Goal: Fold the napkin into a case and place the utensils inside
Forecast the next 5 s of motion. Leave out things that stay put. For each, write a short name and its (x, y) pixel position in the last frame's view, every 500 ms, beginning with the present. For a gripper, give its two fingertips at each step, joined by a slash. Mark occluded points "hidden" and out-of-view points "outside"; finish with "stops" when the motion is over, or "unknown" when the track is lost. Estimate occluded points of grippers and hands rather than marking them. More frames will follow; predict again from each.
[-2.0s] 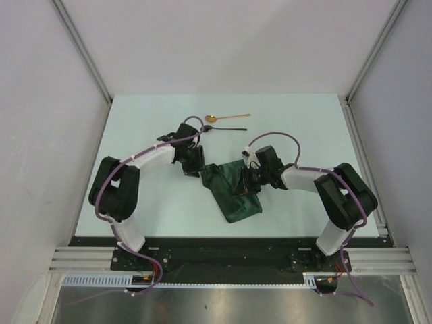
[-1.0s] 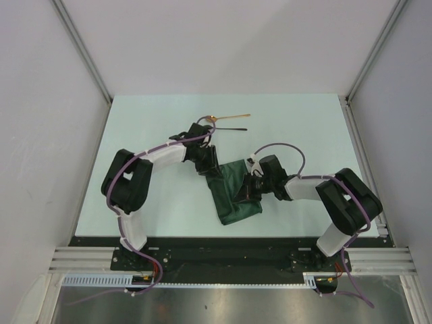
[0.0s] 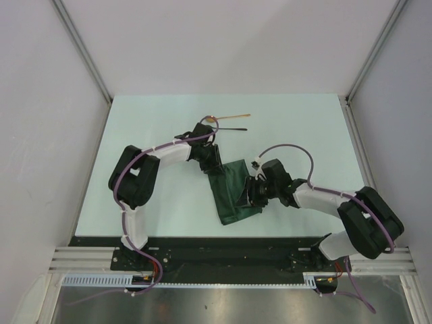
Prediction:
robot's left gripper: (220, 174)/(225, 173) (220, 174)/(225, 173) (220, 174)/(225, 173) (220, 174)/(225, 172) (222, 172)/(225, 171) (223, 171)/(225, 170) (223, 170)/(225, 169) (224, 171)/(226, 170) (225, 170)/(227, 169) (223, 164)/(228, 162) (228, 210)/(229, 209)
robot's right gripper: (236, 205)/(242, 206) (232, 214)/(240, 216) (232, 216)/(237, 218) (234, 216)/(234, 216) (241, 215)/(241, 215) (240, 216)/(240, 216) (238, 204)/(242, 205) (237, 206)/(237, 206) (237, 209)/(237, 209) (239, 193)/(244, 193) (252, 205)/(254, 205)

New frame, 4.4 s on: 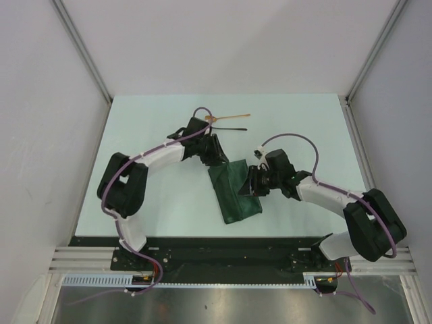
dark green napkin: (235, 191) (235, 191) (235, 191) (235, 191) (235, 192) (235, 192) (235, 192) (235, 192) (234, 192) (228, 191) (225, 191)
robot's left gripper: (223, 164)/(228, 161) (229, 206)/(231, 206) (225, 215)/(226, 214) (228, 197)/(230, 197) (224, 195)/(225, 195) (220, 183)/(228, 180) (248, 191)/(262, 193) (254, 204)/(266, 208) (254, 208)/(261, 211) (240, 210)/(240, 210) (238, 210)/(238, 210)
robot's right gripper: (238, 194)/(243, 194) (252, 202)/(254, 203) (250, 208)/(251, 208) (232, 213)/(233, 214) (221, 219)/(222, 219) (224, 200)/(232, 200) (290, 179)/(303, 190) (295, 181)/(308, 193) (282, 184)/(294, 194) (264, 184)/(275, 192) (247, 186)/(257, 194)

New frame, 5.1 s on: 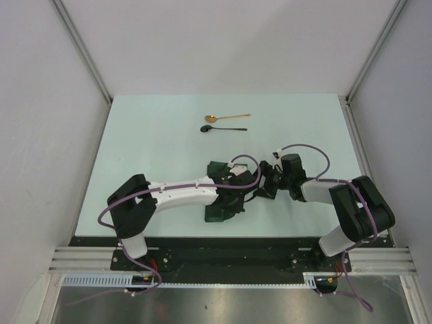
robot's left gripper: (236, 210)/(236, 210) (234, 209)/(234, 209) (233, 210)/(233, 210) (234, 215)/(240, 216) (224, 189)/(227, 189) (218, 168)/(218, 168) (221, 169)/(221, 169) (223, 171)/(223, 171) (210, 161)/(211, 161) (207, 191)/(207, 191) (211, 190)/(211, 190)
robot's right gripper: (242, 185)/(253, 193) (234, 180)/(242, 186) (235, 177)/(238, 180) (237, 178)/(237, 178) (239, 178)/(239, 178) (239, 178)/(239, 178) (228, 171)/(228, 171) (223, 176)/(223, 176) (223, 178)/(223, 178) (218, 179)/(218, 179) (213, 180)/(216, 180)

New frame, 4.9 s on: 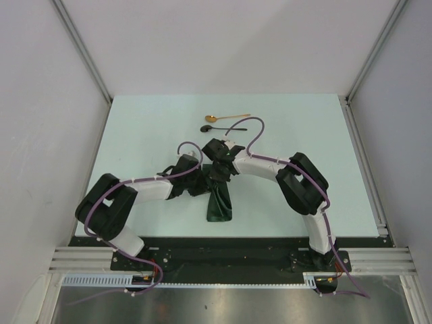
dark green napkin: (218, 193) (218, 193) (215, 193) (214, 193) (211, 192) stops
robot's left gripper: (211, 190)/(211, 190) (206, 191)/(206, 191) (199, 181)/(201, 180) (193, 183)/(196, 182) (191, 178)/(193, 176) (186, 177)/(195, 172) (190, 164)/(203, 160) (196, 167)/(204, 165) (200, 165)/(202, 165) (202, 164)/(204, 164) (202, 164)/(205, 163)
robot's right gripper: (215, 180)/(216, 180) (210, 178)/(214, 179) (203, 176)/(209, 178) (199, 179)/(209, 180) (196, 173)/(207, 174) (190, 170)/(200, 170) (214, 165)/(220, 166) (208, 190)/(210, 190) (207, 212)/(209, 212) (211, 204)/(215, 204) (207, 164)/(215, 165)

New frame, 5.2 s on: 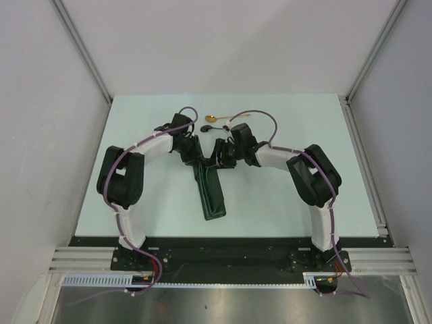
robot's left gripper: (200, 165)/(205, 163) (196, 161)/(200, 159) (198, 160)/(201, 159) (199, 159)/(199, 159) (199, 162)/(199, 162) (199, 162)/(199, 162) (199, 162)/(199, 162) (199, 164)/(199, 164) (194, 167)/(198, 166) (190, 168)/(197, 164) (193, 164)/(199, 160)
robot's right gripper: (208, 165)/(215, 167) (208, 163)/(214, 165) (207, 162)/(212, 164) (204, 163)/(209, 164) (206, 164)/(207, 165) (206, 164)/(208, 164) (206, 165)/(206, 165) (200, 164)/(200, 165) (197, 163)/(200, 164) (198, 163)/(200, 163) (201, 165)/(201, 165)

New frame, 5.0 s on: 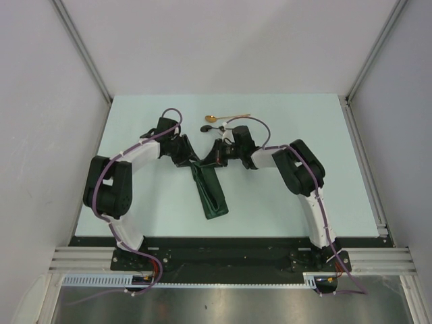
robot's left gripper: (193, 164)/(199, 160) (190, 164)/(198, 160) (195, 164)/(203, 159) (198, 164)/(205, 160) (199, 165)/(207, 161) (199, 164)/(206, 162) (203, 163)/(204, 163) stops
robot's right gripper: (201, 165)/(201, 165) (208, 161)/(208, 161) (206, 171)/(206, 171) (203, 174)/(203, 174) (202, 175)/(202, 175) (203, 174)/(203, 174) (202, 174)/(202, 174) (205, 172)/(208, 173) (205, 170)/(214, 170) (201, 170)/(207, 169) (203, 170)/(206, 169)

